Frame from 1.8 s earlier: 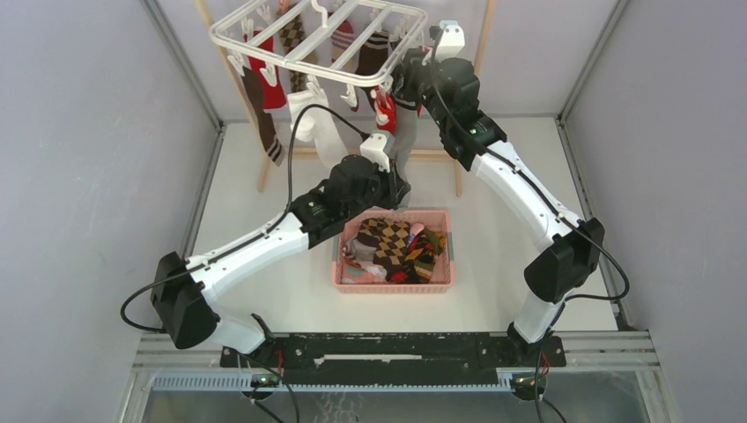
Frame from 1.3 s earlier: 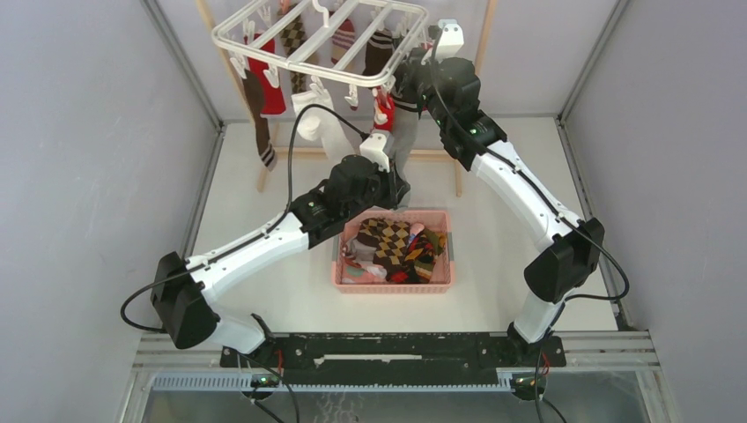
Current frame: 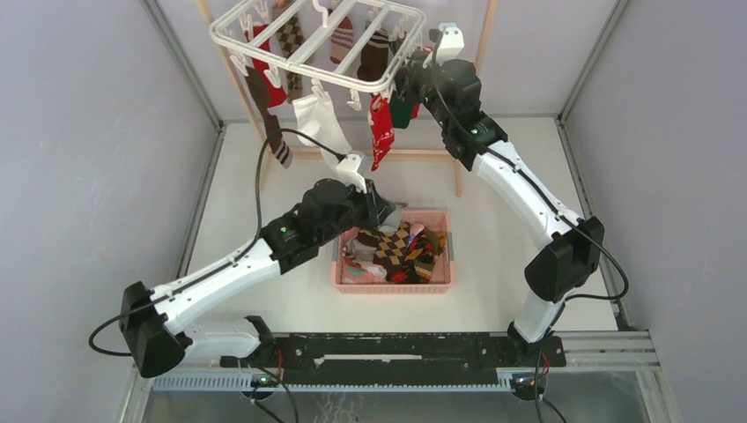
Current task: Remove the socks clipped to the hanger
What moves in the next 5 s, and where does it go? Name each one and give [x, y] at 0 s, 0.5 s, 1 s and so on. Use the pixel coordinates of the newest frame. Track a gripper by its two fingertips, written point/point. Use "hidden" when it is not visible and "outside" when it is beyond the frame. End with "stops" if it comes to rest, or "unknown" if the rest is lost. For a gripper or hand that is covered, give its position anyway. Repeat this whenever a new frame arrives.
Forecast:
gray sock: [389, 221] [384, 235] [386, 241] stops
white clip hanger: [319, 35] [317, 34] [324, 32] [326, 31] [329, 31] [332, 35] [335, 38] [334, 37] stops
red patterned Christmas sock: [381, 130] [393, 133] [391, 130] [402, 125] [412, 117] [416, 98] [419, 86] [418, 94] [418, 100] stops
plain red sock: [417, 84] [419, 64] [430, 56] [416, 45] [402, 36] [389, 44] [381, 46] [386, 36] [391, 31] stops
robot's left gripper: [391, 205]/[394, 206] [388, 222]/[391, 223] [386, 236]/[391, 237] [388, 246]/[402, 248] [378, 236]/[407, 241] [330, 196]/[362, 193] [285, 201]/[314, 188] [266, 191]/[292, 176] [236, 181]/[262, 166] [245, 188]/[272, 179] [252, 188]/[268, 183]
robot's right gripper: [395, 71]/[403, 71] [395, 91]/[406, 90] [404, 119]/[421, 118] [438, 130]/[456, 132] [450, 139]/[470, 143] [454, 163]/[471, 169] [452, 164]/[467, 169] [453, 170]/[468, 174] [452, 172]/[466, 176] [452, 177]/[465, 180] [453, 184]/[463, 186]

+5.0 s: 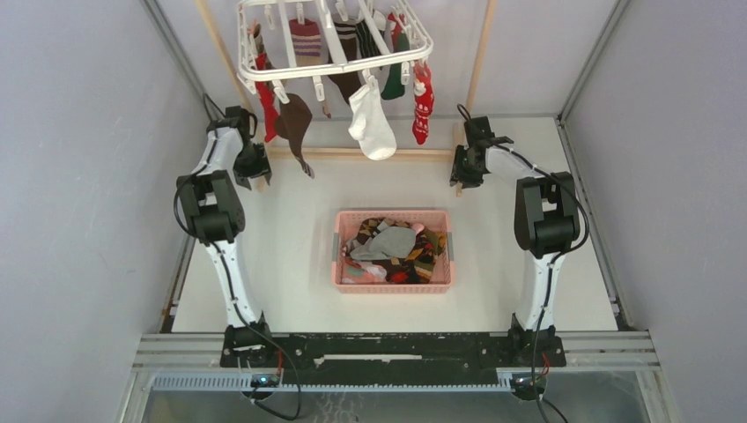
white clip hanger: [331, 33] [334, 36] [335, 37] [335, 36] [339, 37] [348, 40] stops
wooden hanging rack: [355, 82] [355, 82] [355, 82] [355, 82] [359, 83] [365, 84] [366, 82] stops
red patterned Christmas sock: [423, 103] [425, 98] [425, 95] [424, 97] [430, 101] [439, 106] stops
plain red sock: [394, 34] [392, 32] [391, 35] [390, 40] [396, 35] [406, 34] [403, 32] [406, 35] [409, 40] stops
robot's left gripper: [252, 188]/[268, 184] [255, 194]/[270, 189] [258, 191]/[268, 188] [260, 190]/[266, 189] [264, 192]/[267, 191] [263, 199]/[277, 196] [264, 190]/[275, 188] [270, 186]/[276, 185] [272, 196]/[276, 195] [271, 207]/[284, 202] [257, 180]/[284, 171]
robot's right gripper: [453, 184]/[464, 186] [456, 187]/[464, 188] [458, 190]/[463, 191] [460, 189]/[462, 190] [463, 191]/[465, 191] [469, 196]/[471, 196] [469, 196]/[472, 196] [470, 197]/[472, 197] [470, 200]/[472, 201] stops

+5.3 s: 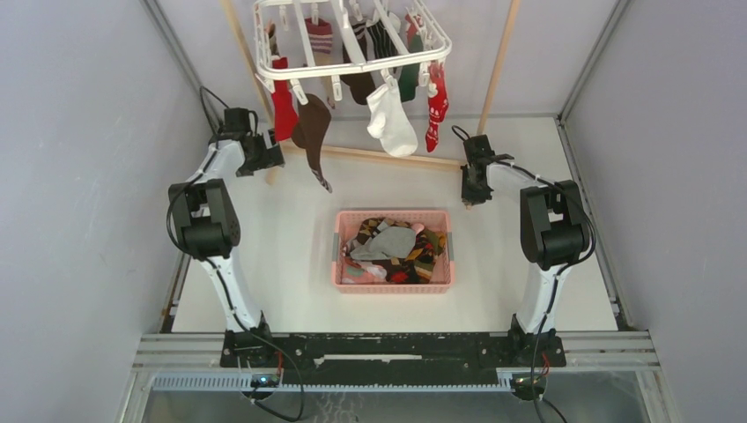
white clip hanger: [349, 34] [351, 34] [351, 35] [350, 36] [352, 45] [354, 55] [355, 65] stops
wooden hanging rack: [371, 82] [371, 82] [371, 82] [371, 82] [370, 90] [370, 99] [369, 108] stops
red patterned Christmas sock: [437, 104] [435, 99] [435, 99] [435, 98] [440, 106] [444, 114] [448, 123] [446, 120] [445, 119] [448, 118] [442, 124]
plain red sock: [410, 41] [410, 42] [408, 41] [408, 41] [408, 50] [407, 60] [406, 70] [398, 64] [400, 70] [399, 62] [405, 69]
robot's left gripper: [254, 173]/[281, 165] [256, 171]/[280, 163] [264, 179]/[283, 174] [271, 177]/[274, 176] [274, 182]/[274, 182] [274, 201]/[274, 201] [274, 218]/[276, 217] [268, 226]/[285, 217] [260, 219]/[287, 204] [270, 210]/[301, 199] [293, 218]/[326, 215]
robot's right gripper: [468, 203]/[470, 203] [468, 203]/[470, 204] [468, 204]/[470, 204] [468, 204]/[470, 204] [469, 205]/[471, 205] [472, 210]/[475, 211] [476, 218]/[479, 218] [472, 223]/[480, 224] [472, 205]/[485, 208] [468, 154]/[481, 154] [448, 120]/[459, 118]

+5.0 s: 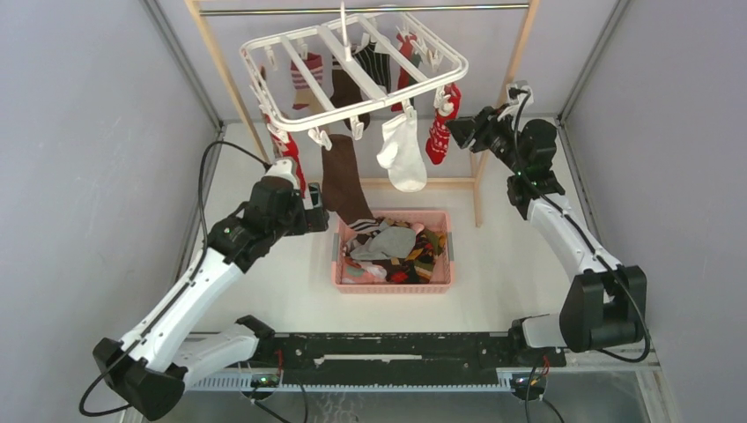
red patterned Christmas sock: [442, 124] [442, 121] [444, 128] [447, 133] [441, 140] [449, 127] [451, 120] [449, 122] [440, 140] [405, 182] [350, 187]
plain red sock: [405, 69] [407, 67] [412, 67] [417, 67] [417, 70] [414, 71] [405, 72] [400, 70] [414, 72] [445, 90] [444, 141]
robot's left gripper: [293, 218]/[326, 215] [292, 231]/[326, 231] [288, 232]/[323, 233] [290, 231]/[325, 231] [293, 229]/[328, 229] [293, 228]/[328, 228] [293, 225]/[328, 225] [294, 226]/[329, 227] [295, 226]/[330, 227] [292, 225]/[327, 226] [287, 225]/[322, 226]
robot's right gripper: [448, 120]/[459, 118] [443, 115]/[443, 115] [435, 122]/[435, 122] [430, 143]/[430, 143] [422, 161]/[422, 161] [452, 136]/[476, 132] [433, 120]/[456, 114] [439, 105]/[439, 105] [446, 125]/[446, 125] [392, 179]/[392, 179] [334, 183]/[334, 183]

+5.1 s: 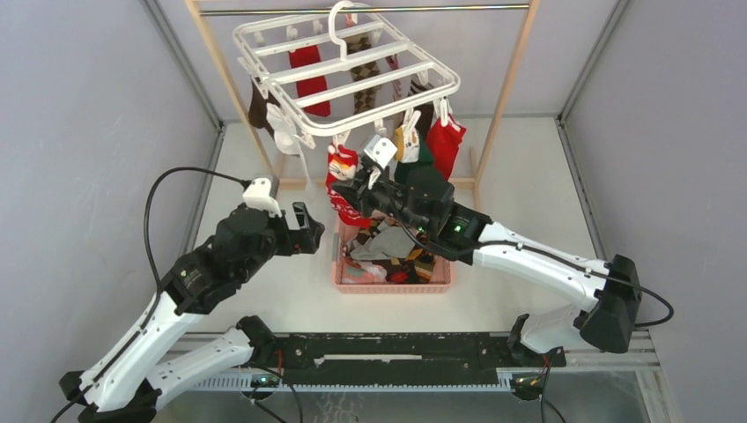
red patterned Christmas sock: [344, 187] [340, 189] [338, 185] [335, 188] [334, 188] [332, 188] [329, 188] [330, 189] [332, 190] [338, 189] [379, 165]
plain red sock: [444, 147] [424, 147] [436, 142] [431, 143] [433, 143] [437, 143] [437, 138] [434, 131] [433, 128] [433, 127] [441, 145]
robot's left gripper: [287, 225]/[322, 226] [297, 225]/[330, 227] [315, 225]/[345, 230] [320, 217]/[350, 223] [341, 211]/[342, 212] [333, 210]/[335, 211] [326, 211]/[327, 211] [326, 212]/[327, 212] [325, 212]/[327, 212] [318, 212]/[330, 213] [310, 216]/[343, 220]
robot's right gripper: [332, 183]/[332, 183] [326, 185]/[326, 185] [326, 177]/[326, 177] [319, 183]/[319, 183] [318, 188]/[319, 186] [374, 193]/[384, 180] [445, 162]/[461, 156] [439, 144]/[449, 138] [422, 136]/[428, 131] [428, 132]/[428, 132] [441, 143]/[441, 143]

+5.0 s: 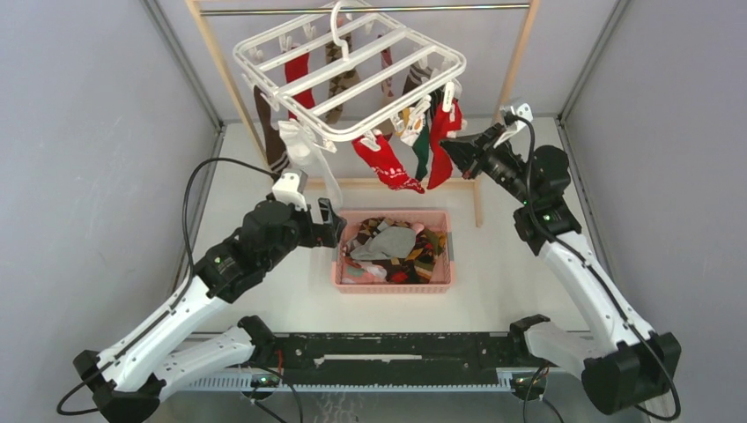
red patterned Christmas sock: [386, 164] [308, 182] [296, 157] [262, 143] [275, 138] [282, 150] [280, 152] [273, 149] [263, 147] [277, 151] [264, 153]
plain red sock: [444, 143] [419, 171] [369, 189] [354, 185] [348, 188] stops
robot's left gripper: [311, 216]/[344, 220] [302, 217]/[335, 221] [304, 217]/[334, 226] [330, 216]/[358, 228] [339, 212]/[366, 222] [351, 214]/[351, 214] [348, 213]/[348, 213] [339, 208]/[339, 208] [331, 206]/[331, 206] [333, 206]/[333, 206] [338, 208]/[338, 208]
robot's right gripper: [440, 140]/[440, 140] [415, 171]/[415, 171] [365, 188]/[365, 188] [355, 186]/[355, 186] [344, 193]/[344, 193] [343, 197]/[343, 197] [345, 197]/[345, 197] [346, 196]/[356, 186] [369, 174]/[380, 163] [366, 160]/[374, 148] [360, 156]/[367, 144]

